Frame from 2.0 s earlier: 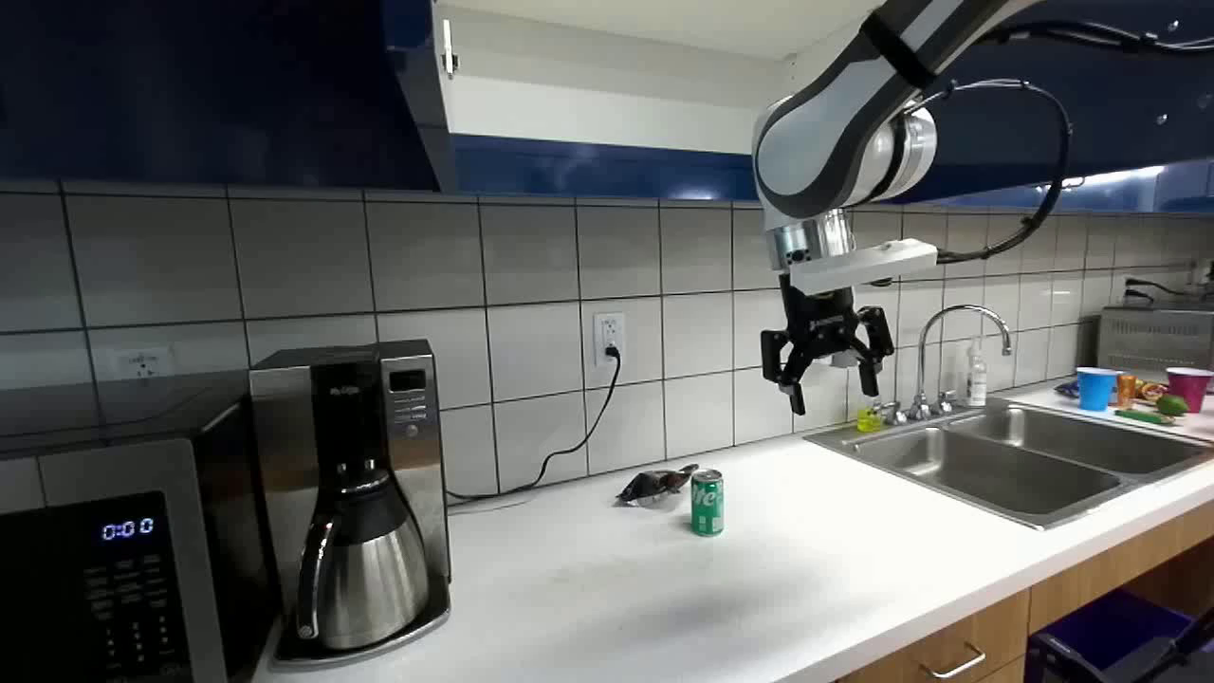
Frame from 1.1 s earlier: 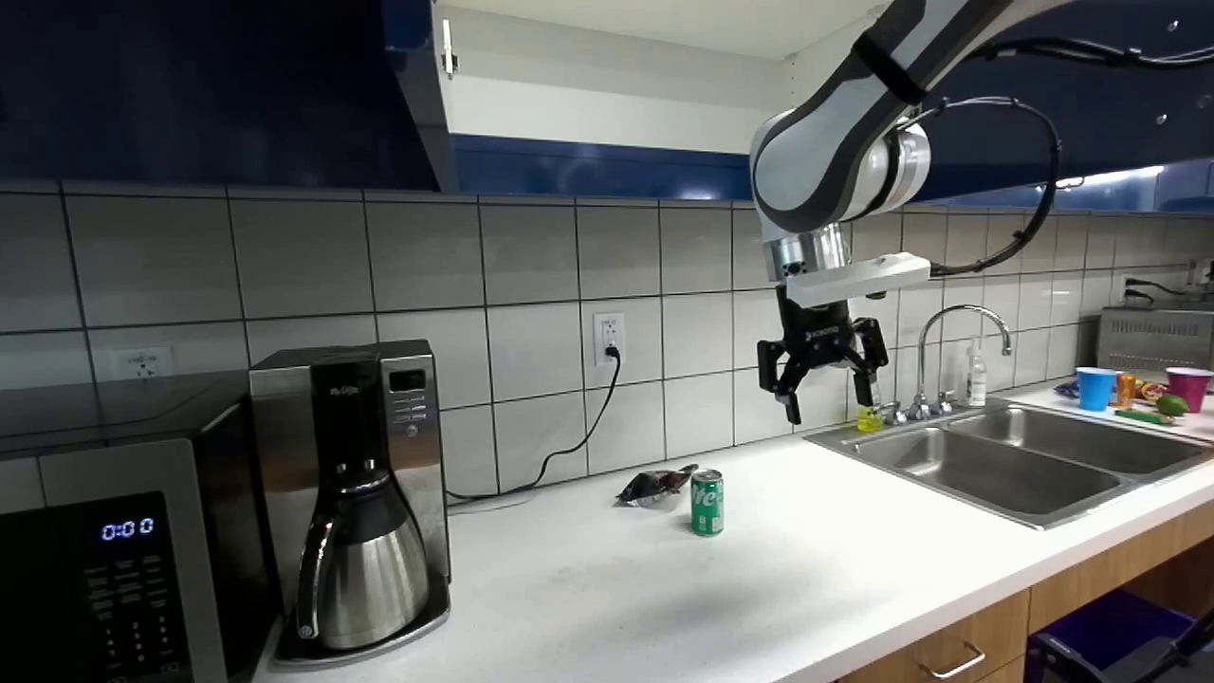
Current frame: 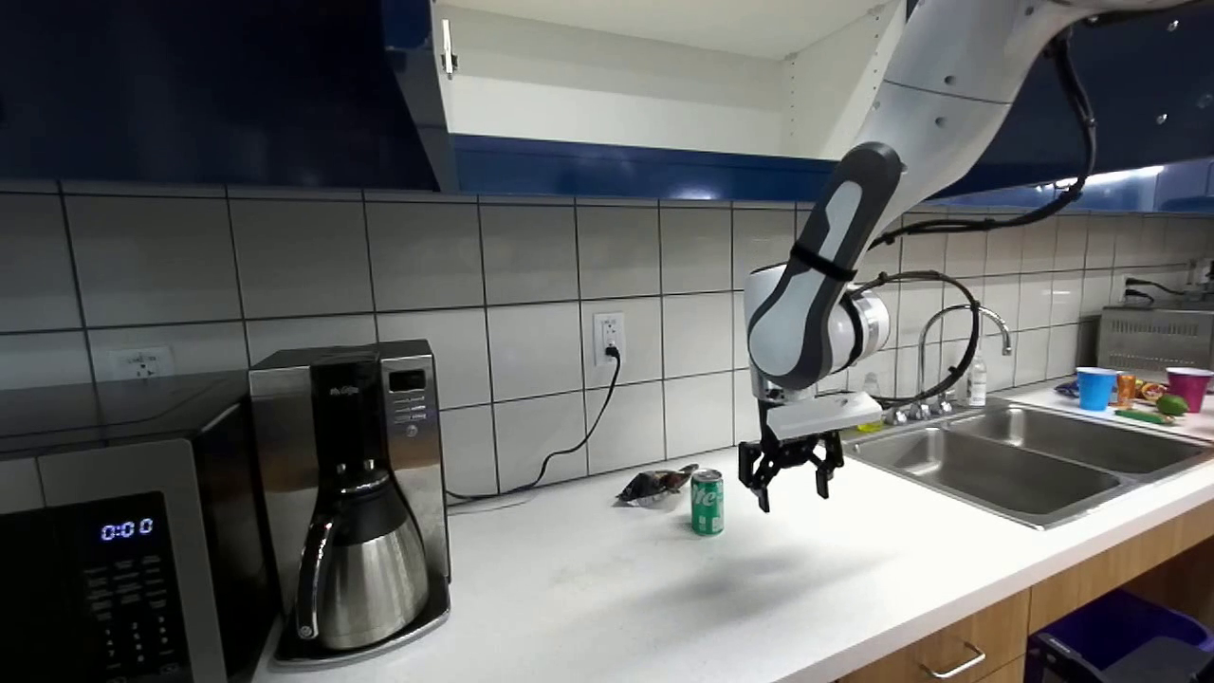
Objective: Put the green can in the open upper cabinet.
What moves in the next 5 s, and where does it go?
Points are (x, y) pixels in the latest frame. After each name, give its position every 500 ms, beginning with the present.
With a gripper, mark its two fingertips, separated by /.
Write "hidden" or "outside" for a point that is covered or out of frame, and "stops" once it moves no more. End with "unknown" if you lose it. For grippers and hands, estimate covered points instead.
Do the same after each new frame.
green soda can: (708, 503) (708, 503) (708, 503) (708, 503) (708, 503) (708, 503) (708, 503) (706, 502) (704, 501) (700, 489) (695, 473)
gripper: (820, 495)/(768, 510) (795, 513)/(747, 527) (767, 512)/(721, 526) (751, 510)/(704, 522) (740, 505)/(694, 516) (735, 501)/(690, 511) (728, 499)/(689, 508) (720, 501)/(690, 508) (719, 501)/(690, 508) (713, 495)/(683, 503) (709, 474)/(679, 483)

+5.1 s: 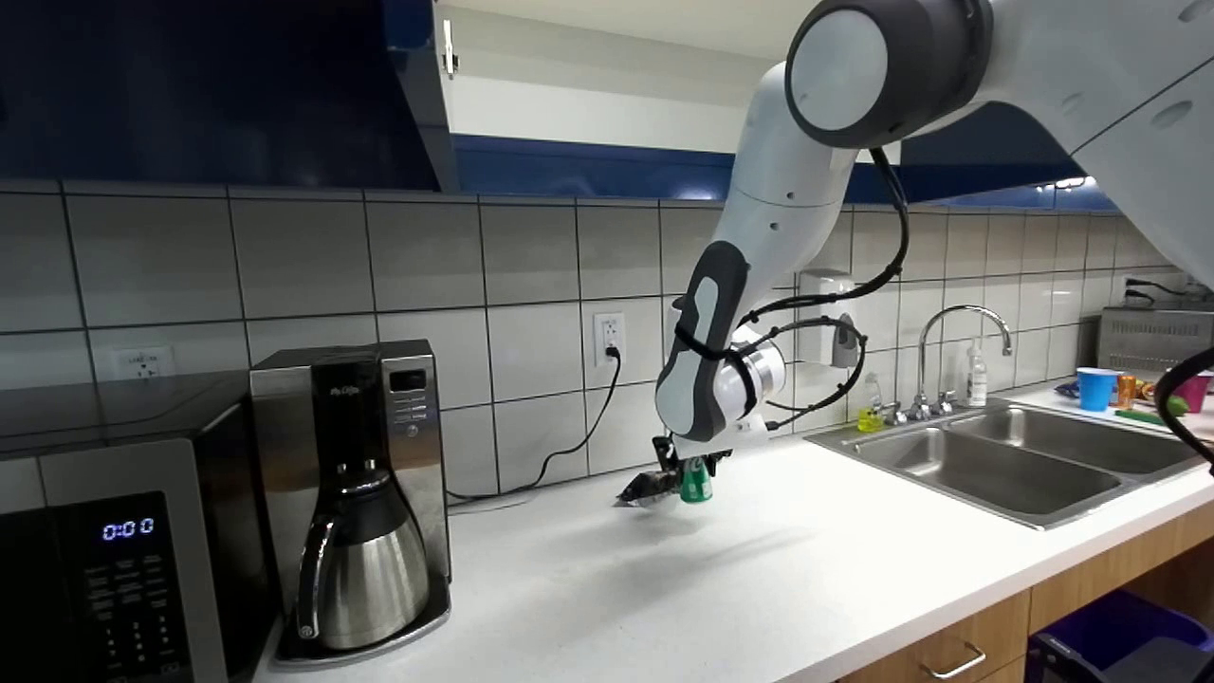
green soda can: (694, 471) (697, 448) (704, 424) (704, 393) (700, 361) (703, 321) (707, 276) (703, 233) (694, 187) (679, 144) (668, 116)
gripper: (709, 472)/(679, 481) (713, 450)/(683, 459) (722, 427)/(690, 437) (722, 394)/(689, 403) (715, 366)/(680, 373) (721, 325)/(685, 331) (727, 282)/(689, 287) (723, 241)/(684, 245) (717, 189)/(677, 193) (700, 142)/(660, 144) (687, 123)/(648, 125)

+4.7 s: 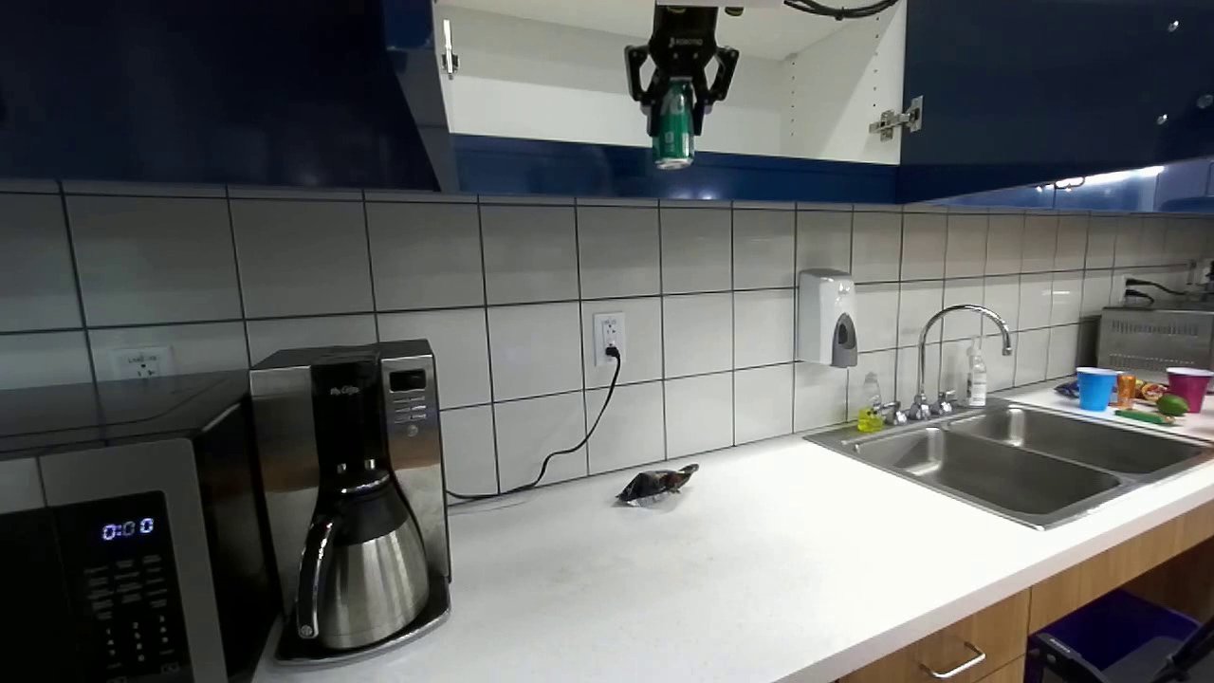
green soda can: (673, 127) (664, 107) (658, 94) (650, 97) (644, 107) stops
gripper: (693, 132)/(653, 134) (685, 115)/(645, 116) (679, 97)/(640, 98) (670, 103)/(632, 104) (664, 116)/(628, 117) (660, 124)/(625, 125) (667, 117)/(614, 118) (668, 112)/(613, 113) (670, 115)/(615, 115) (698, 112)/(640, 115) (732, 134)/(671, 138)

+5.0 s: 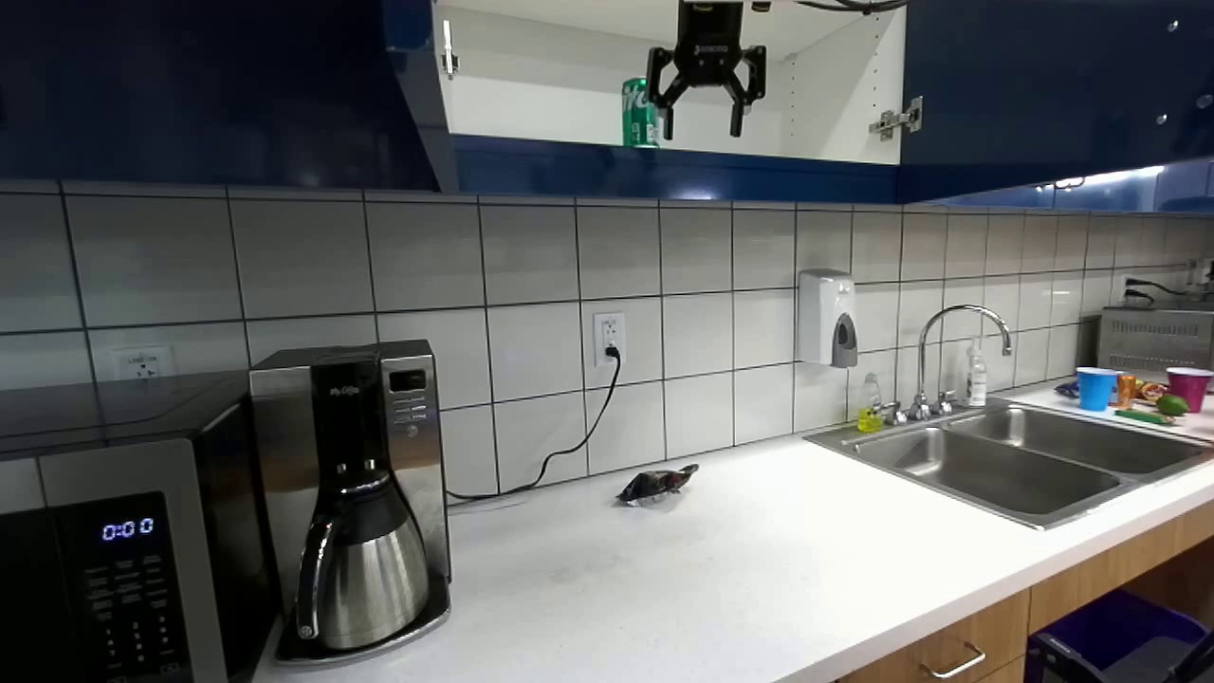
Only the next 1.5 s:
gripper: (732, 134)/(671, 138) (761, 220)/(701, 227) (792, 306)/(732, 318) (805, 329)/(745, 343)

